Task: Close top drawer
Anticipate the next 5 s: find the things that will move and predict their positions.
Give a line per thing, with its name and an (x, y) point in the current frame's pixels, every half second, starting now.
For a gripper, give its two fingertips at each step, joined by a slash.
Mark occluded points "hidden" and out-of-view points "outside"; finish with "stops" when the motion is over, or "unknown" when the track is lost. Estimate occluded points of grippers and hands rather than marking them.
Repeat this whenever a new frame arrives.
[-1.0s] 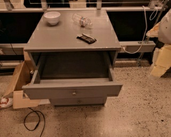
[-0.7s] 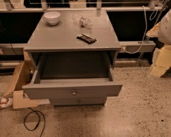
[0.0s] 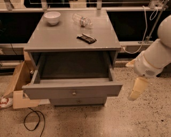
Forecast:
gray top drawer: (74, 75) (74, 75) (74, 75) (74, 75) (74, 75) (74, 75) (74, 74) (74, 72) (74, 72) (74, 71) (74, 68)
robot gripper with yellow fingers: (126, 65)/(130, 99) (120, 73)/(124, 105) (114, 76)/(118, 109) (111, 79)/(117, 113) (106, 90)/(111, 114) (101, 99)/(106, 111) (100, 96)/(104, 103) (98, 92)/(102, 95) (98, 91)/(101, 93) (96, 87)/(99, 88) (94, 84)/(97, 85)

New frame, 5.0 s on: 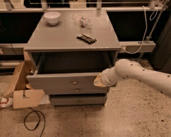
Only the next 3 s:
gray top drawer: (74, 68) (74, 67) (74, 66) (74, 65) (74, 63) (74, 61) (75, 60)
robot gripper with yellow fingers: (94, 84)/(97, 85) (93, 82)/(95, 83) (93, 81)/(95, 82) (93, 79)/(96, 80) (94, 77)/(96, 78) (94, 75)/(97, 75) (95, 71)/(97, 72)

